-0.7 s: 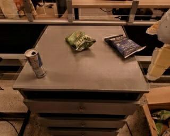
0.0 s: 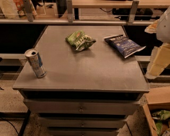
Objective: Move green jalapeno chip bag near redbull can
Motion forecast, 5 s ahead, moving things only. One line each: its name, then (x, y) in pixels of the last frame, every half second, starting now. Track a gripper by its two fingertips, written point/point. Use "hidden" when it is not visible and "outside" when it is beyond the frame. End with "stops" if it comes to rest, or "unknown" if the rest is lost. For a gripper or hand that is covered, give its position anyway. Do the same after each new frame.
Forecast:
robot gripper: (149, 77)/(145, 30) (137, 67)/(133, 24) (126, 57)/(122, 18) (116, 52)/(110, 16) (108, 50)/(102, 17) (103, 48)/(96, 19) (100, 48)/(93, 19) (98, 48)/(92, 19) (95, 46)/(91, 24) (91, 42)/(90, 32) (90, 40)/(90, 36)

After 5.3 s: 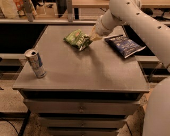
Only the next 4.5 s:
green jalapeno chip bag: (78, 40) (77, 40) (73, 42) (70, 48) (69, 54) (67, 58) (64, 62) (61, 62) (59, 63) (58, 65)
robot gripper: (90, 40)/(89, 37) (89, 40)/(88, 37) (85, 42)/(84, 40) (82, 45)/(81, 42) (81, 49)/(80, 46) (80, 54)/(78, 51) (76, 57)/(75, 54) (75, 58)/(73, 55) (73, 59)/(72, 56) (76, 66)/(69, 50)

